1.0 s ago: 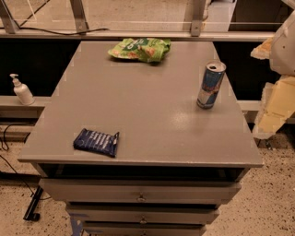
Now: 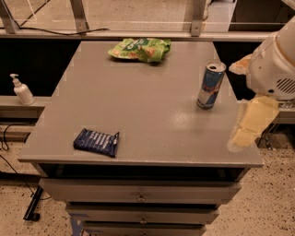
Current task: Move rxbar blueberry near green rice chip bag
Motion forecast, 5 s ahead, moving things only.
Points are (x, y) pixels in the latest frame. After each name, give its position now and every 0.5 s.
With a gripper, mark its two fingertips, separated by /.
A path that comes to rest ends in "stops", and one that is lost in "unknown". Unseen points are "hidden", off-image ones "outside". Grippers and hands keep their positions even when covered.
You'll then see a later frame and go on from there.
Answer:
dark blue rxbar blueberry bar: (96, 143) (96, 143) (96, 143) (96, 143) (96, 143) (96, 143) (96, 143) (96, 143) (107, 131) (115, 117) (116, 106)
robot gripper with yellow fingers: (233, 148)/(230, 69) (197, 161)/(197, 82) (170, 168)/(174, 87) (164, 168)/(172, 89) (133, 168)/(151, 94) (104, 161)/(129, 94) (90, 155)/(118, 95) (89, 151)/(110, 110) (99, 135)/(108, 118) (106, 119)/(116, 104) (106, 107)/(117, 92)

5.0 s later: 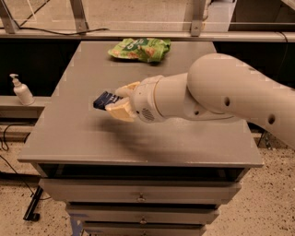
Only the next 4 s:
dark blue rxbar blueberry bar: (116, 106) (116, 84) (116, 62) (119, 48) (128, 50) (138, 51) (144, 69) stops
robot gripper with yellow fingers: (106, 107)/(117, 92) (107, 85)/(117, 71) (108, 63)/(117, 51) (111, 49)/(120, 38) (121, 52)/(129, 40) (130, 54)/(138, 43) (131, 59)/(145, 40) (127, 66)/(153, 26) (124, 62)/(154, 14)

